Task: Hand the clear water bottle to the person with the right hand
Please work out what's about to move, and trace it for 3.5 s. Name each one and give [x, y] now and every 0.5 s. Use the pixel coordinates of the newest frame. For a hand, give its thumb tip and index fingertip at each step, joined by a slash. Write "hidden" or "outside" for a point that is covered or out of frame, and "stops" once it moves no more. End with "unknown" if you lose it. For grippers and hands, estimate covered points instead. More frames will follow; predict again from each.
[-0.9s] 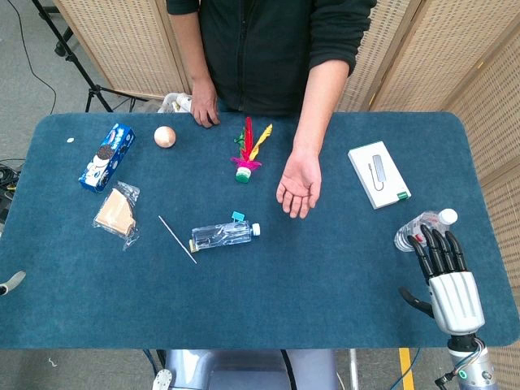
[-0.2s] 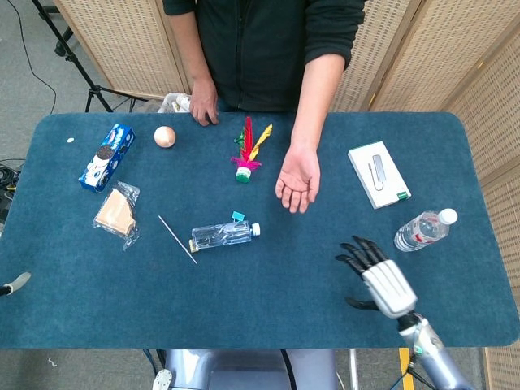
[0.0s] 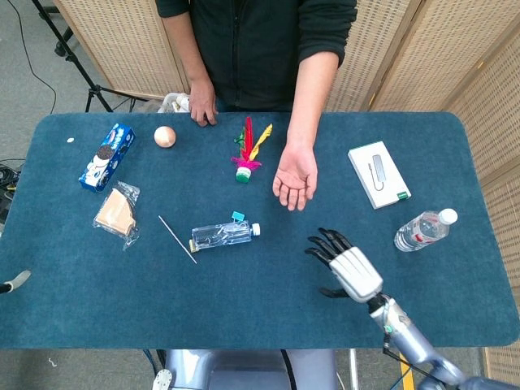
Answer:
clear unlabeled water bottle: [224, 236] [224, 236] [224, 236] [227, 248] [245, 243] [272, 207] [298, 161] [321, 167]
right robot hand: [320, 290]/[306, 251] [269, 266]/[252, 227] [248, 250]/[236, 219] [246, 258]/[234, 230] [256, 253]/[246, 228] [276, 220]/[272, 196] [310, 171]/[311, 146] [351, 179]/[353, 158]
left robot hand: [29, 272]/[0, 211] [32, 266]/[0, 206] [31, 262]/[0, 203] [34, 264]/[0, 203] [38, 266]/[6, 203] [39, 268]/[16, 204] stops
human hand on the right: [310, 197]/[301, 210] [318, 202]/[309, 214] [323, 202]/[314, 214] [323, 203]/[315, 215] [323, 203]/[315, 215] [321, 200]/[312, 213] [319, 202]/[310, 211] [330, 200]/[320, 204]

